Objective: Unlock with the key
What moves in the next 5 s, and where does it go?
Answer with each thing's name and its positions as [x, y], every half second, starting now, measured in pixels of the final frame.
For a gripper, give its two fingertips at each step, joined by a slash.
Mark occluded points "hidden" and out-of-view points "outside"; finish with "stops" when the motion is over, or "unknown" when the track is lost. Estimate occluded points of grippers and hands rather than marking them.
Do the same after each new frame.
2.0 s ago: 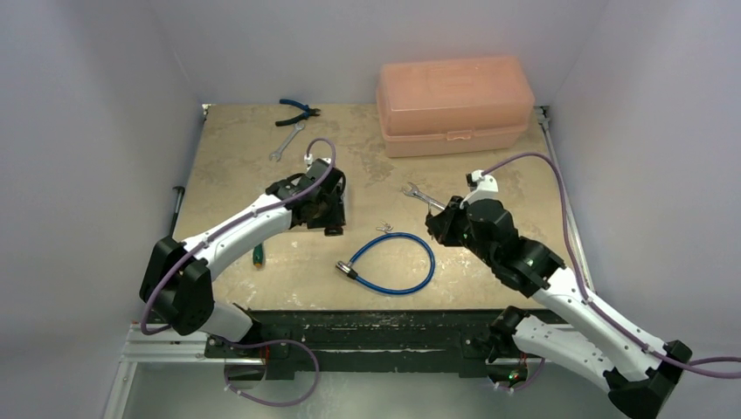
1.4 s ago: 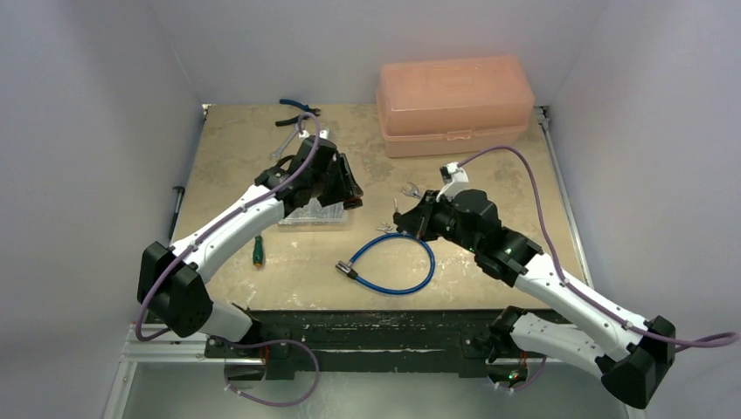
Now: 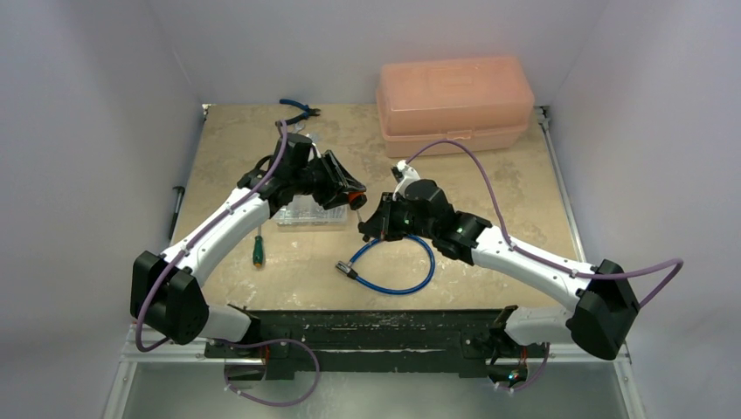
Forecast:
black-headed keys: [362, 227] [364, 225] [365, 223] [365, 223] [365, 223] [365, 223] [363, 220] [361, 217] [359, 216] [356, 216] [353, 214]
robot's right gripper: [362, 229]/[363, 229] [364, 225]/[365, 225] [363, 224]/[364, 224] [363, 224]/[364, 224] [362, 224]/[363, 224] [363, 224]/[364, 224] [362, 221]/[362, 221] [360, 217]/[361, 217] [359, 215]/[360, 215] [355, 215]/[356, 215] [351, 213]/[352, 213]

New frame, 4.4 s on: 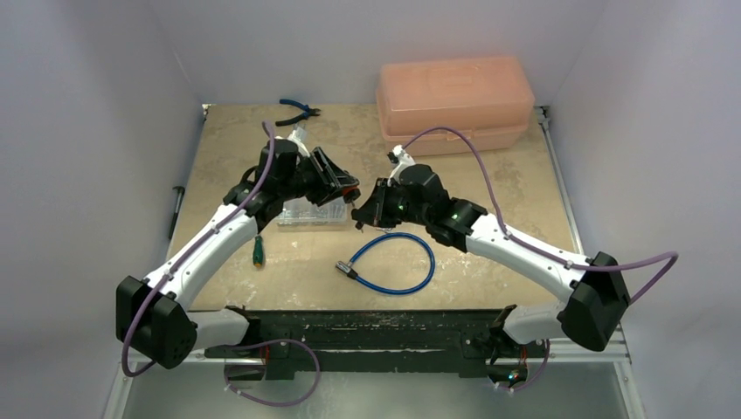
black-headed keys: [357, 216] [354, 214] [351, 212] [350, 211] [352, 211] [353, 210] [352, 211] [353, 211] [361, 213] [369, 212] [375, 209]
robot's left gripper: [348, 190]/[356, 182] [343, 189]/[352, 182] [340, 186]/[348, 179] [338, 184]/[345, 177] [338, 188]/[345, 180] [340, 188]/[347, 180] [339, 190]/[346, 181] [340, 190]/[347, 181] [349, 191]/[356, 183] [358, 191]/[365, 183] [364, 190]/[371, 182]
robot's right gripper: [356, 216]/[357, 216] [352, 213]/[353, 214] [350, 211]/[350, 211] [350, 208]/[350, 208] [352, 206]/[352, 206] [351, 203]/[352, 203] [350, 206]/[351, 206] [350, 205]/[351, 206] [359, 207]/[360, 207] [367, 206]/[368, 206] [374, 201]/[374, 201]

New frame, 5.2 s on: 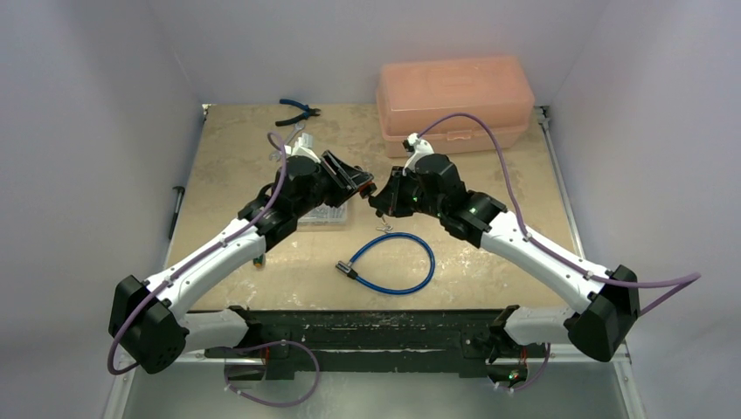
orange padlock: [364, 185] [365, 183] [361, 181] [356, 164] [355, 164] [357, 167] [358, 173] [359, 188] [358, 195] stops
black-headed keys: [376, 207] [377, 206] [374, 205] [368, 194] [368, 194] [369, 198] [370, 204] [371, 217] stops
robot's left gripper: [364, 188]/[372, 181] [365, 186]/[373, 179] [363, 185]/[370, 179] [358, 170]/[363, 165] [354, 160]/[358, 160] [356, 162]/[359, 162] [361, 179]/[366, 174] [361, 198]/[368, 190] [358, 202]/[364, 193] [356, 199]/[362, 189] [358, 198]/[363, 188]
robot's right gripper: [374, 200]/[375, 200] [375, 199]/[376, 199] [373, 198]/[374, 198] [368, 186]/[369, 186] [367, 180]/[368, 180] [368, 184]/[368, 184] [373, 184]/[379, 181] [381, 183]/[397, 172] [366, 205]/[386, 197] [361, 205]/[378, 198] [356, 202]/[371, 197]

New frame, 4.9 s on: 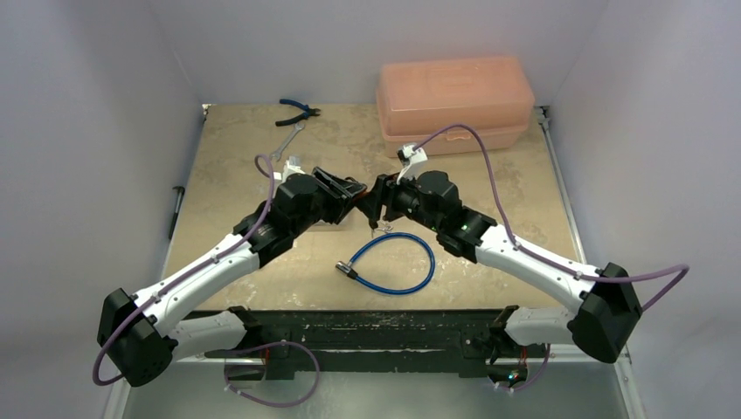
orange padlock: [357, 194] [357, 193] [359, 198] [360, 208] [361, 217] [359, 221] [357, 216] [356, 206] [374, 193] [372, 198] [367, 199]
black-headed keys: [372, 221] [367, 214] [372, 221] [379, 232] [386, 241] [386, 244] [386, 239] [383, 234] [395, 220] [387, 216] [378, 216]
robot's left gripper: [358, 198]/[363, 188] [358, 196]/[363, 186] [349, 195]/[363, 174] [337, 189]/[356, 182] [333, 186]/[346, 205] [343, 198]/[351, 222] [350, 209]/[352, 217] [349, 200]/[357, 218] [304, 188]/[331, 204] [274, 215]/[308, 224] [269, 216]/[304, 225]
robot's right gripper: [356, 201]/[372, 196] [358, 199]/[363, 197] [359, 201]/[365, 199] [364, 211]/[369, 208] [367, 228]/[369, 223] [367, 241]/[367, 234] [364, 230]/[364, 223] [363, 220]/[363, 214] [377, 203]/[381, 200] [377, 203]/[383, 203] [366, 203]/[371, 203]

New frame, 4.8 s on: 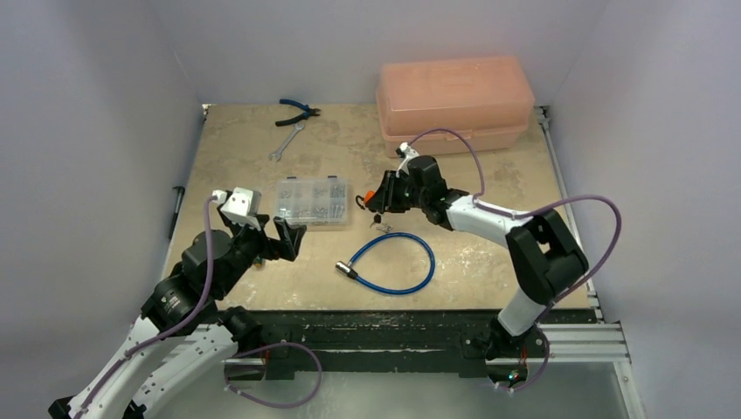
blue cable lock: [389, 264] [389, 264] [389, 264] [389, 264] [389, 264] [389, 264] [389, 264] [388, 263] [405, 257] [430, 246] [437, 241]
robot's left gripper: [271, 216]/[305, 225] [269, 216]/[303, 225] [269, 216]/[303, 225] [269, 216]/[303, 225] [271, 215]/[305, 224] [308, 225]/[336, 235] [337, 235]/[359, 243] [355, 249]/[366, 255] [374, 255]/[376, 255] [409, 255]/[411, 255] [420, 261]/[422, 261]
robot's right gripper: [368, 203]/[374, 204] [366, 200]/[371, 200] [366, 196]/[372, 197] [377, 186]/[394, 190] [398, 188]/[421, 190] [408, 240]/[438, 244] [418, 271]/[443, 275] [426, 271]/[433, 272] [441, 256]/[446, 257] [464, 231]/[468, 232] [448, 207]/[453, 208]

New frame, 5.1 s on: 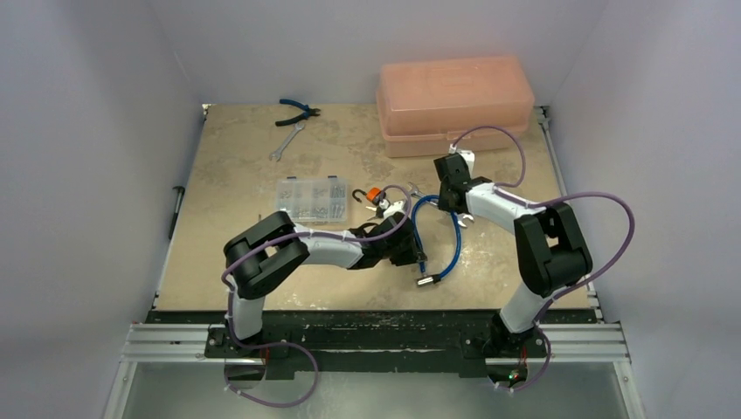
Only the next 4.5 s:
robot's left gripper: [423, 260]/[425, 260] [423, 261]/[435, 259] [397, 268]/[423, 267] [355, 236]/[386, 244] [294, 224]/[331, 234] [287, 227]/[323, 236] stops
robot's right gripper: [445, 204]/[450, 205] [435, 196]/[439, 197] [421, 183]/[439, 185] [407, 179]/[429, 179] [378, 213]/[398, 209] [380, 225]/[399, 219] [380, 229]/[396, 224] [385, 227]/[391, 224] [385, 226]/[385, 226] [384, 228]/[384, 228]

